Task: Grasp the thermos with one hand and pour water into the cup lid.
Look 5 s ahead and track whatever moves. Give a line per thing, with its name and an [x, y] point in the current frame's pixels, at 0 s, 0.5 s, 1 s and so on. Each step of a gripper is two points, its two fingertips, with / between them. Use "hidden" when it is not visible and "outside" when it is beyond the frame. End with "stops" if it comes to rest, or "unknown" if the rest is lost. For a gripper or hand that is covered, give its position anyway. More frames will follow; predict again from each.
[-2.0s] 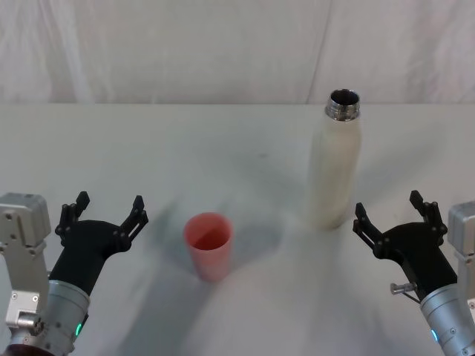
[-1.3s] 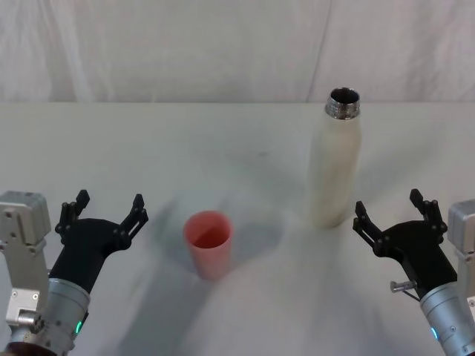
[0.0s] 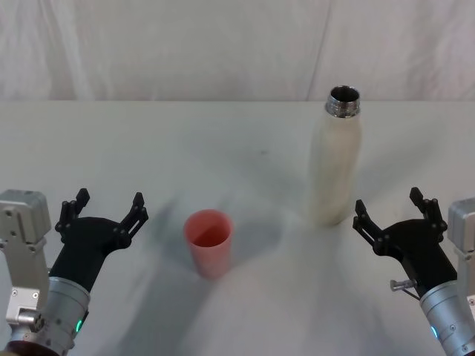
cream thermos bottle: [335, 162] [335, 162] [335, 162] [335, 162] [335, 162] [335, 162] [334, 160] [333, 159] [332, 159] [332, 161] [333, 151]
robot's right gripper: [360, 205]/[412, 195] [360, 205]/[412, 195] [360, 205]/[412, 195] [363, 199]/[416, 190] [333, 187]/[383, 176] [318, 176]/[367, 165] [313, 171]/[361, 160] [306, 166]/[353, 156] [303, 162]/[349, 153] [304, 159]/[348, 151] [310, 146]/[355, 137]

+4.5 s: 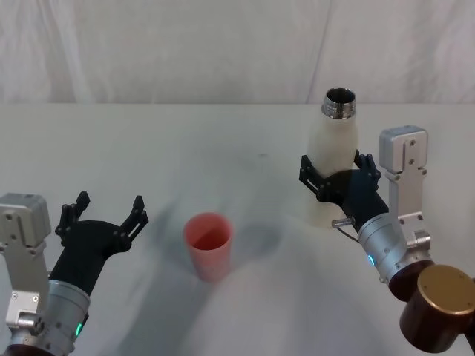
cream thermos bottle: [332, 161] [333, 151] [339, 140] [340, 136] [340, 136] [336, 141] [331, 148] [320, 165] [305, 180] [291, 185] [285, 184]
robot's right gripper: [304, 159]/[348, 151] [310, 146]/[355, 137] [312, 138]/[359, 129] [312, 138]/[359, 129] [312, 138]/[359, 129] [310, 141]/[358, 128] [302, 157]/[350, 133] [289, 177]/[331, 144] [278, 197]/[311, 159] [267, 208]/[291, 167] [264, 209]/[281, 169]

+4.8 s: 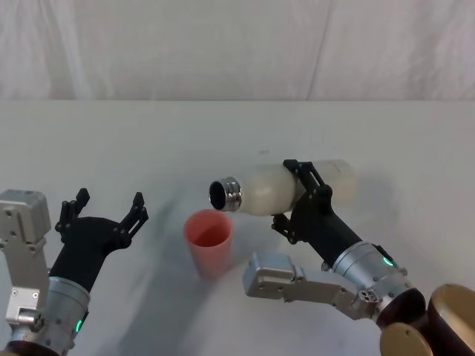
cream thermos bottle: [285, 186] [284, 182] [287, 175] [290, 173] [293, 171] [294, 168] [295, 167] [296, 163] [295, 163] [294, 162] [302, 156]
robot's right gripper: [265, 210]/[283, 170] [265, 207]/[278, 167] [269, 200]/[278, 161] [273, 198]/[280, 159] [275, 193]/[281, 154] [276, 191]/[282, 152] [277, 192]/[283, 153] [277, 186]/[287, 146] [271, 187]/[288, 145] [270, 185]/[296, 143] [274, 176]/[311, 137]

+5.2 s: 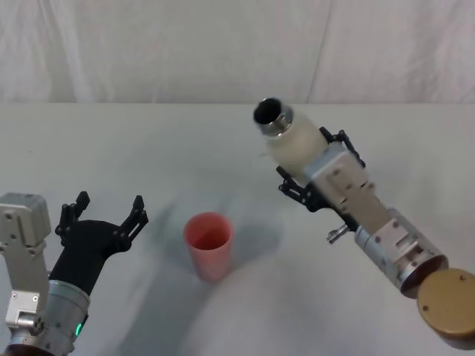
cream thermos bottle: [306, 154] [321, 151] [332, 150] [336, 150] [335, 150] [336, 149] [335, 149] [327, 148] [319, 147] [315, 148] [312, 150]
robot's right gripper: [278, 169]/[318, 134] [292, 160]/[337, 137] [304, 152]/[348, 139] [309, 153]/[352, 141] [307, 155]/[351, 142] [308, 154]/[353, 141] [308, 154]/[352, 141] [307, 152]/[351, 139] [293, 149]/[336, 135] [287, 152]/[330, 138] [286, 155]/[328, 141]

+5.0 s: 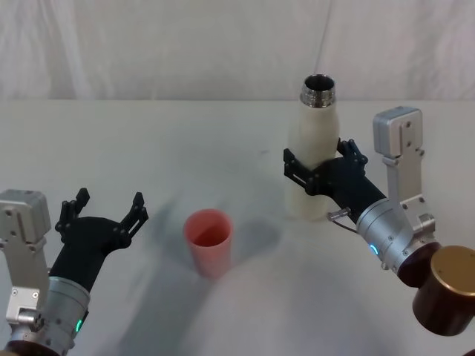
cream thermos bottle: [312, 150] [312, 154] [315, 158] [318, 161] [320, 163] [323, 165] [325, 166] stops
robot's right gripper: [286, 155]/[328, 141] [286, 160]/[327, 147] [289, 162]/[330, 149] [292, 164]/[333, 152] [292, 164]/[335, 153] [297, 165]/[340, 153] [303, 170]/[348, 157] [313, 176]/[358, 164] [322, 182]/[368, 170] [340, 189]/[388, 178] [351, 201]/[401, 190]

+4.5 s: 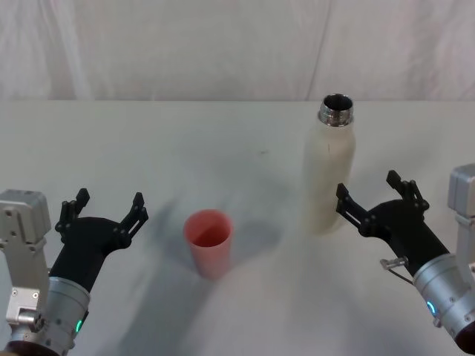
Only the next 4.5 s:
robot's right gripper: [340, 189]/[388, 178] [351, 201]/[401, 190] [350, 208]/[400, 196] [343, 212]/[393, 200] [342, 213]/[393, 200] [344, 209]/[395, 197] stops

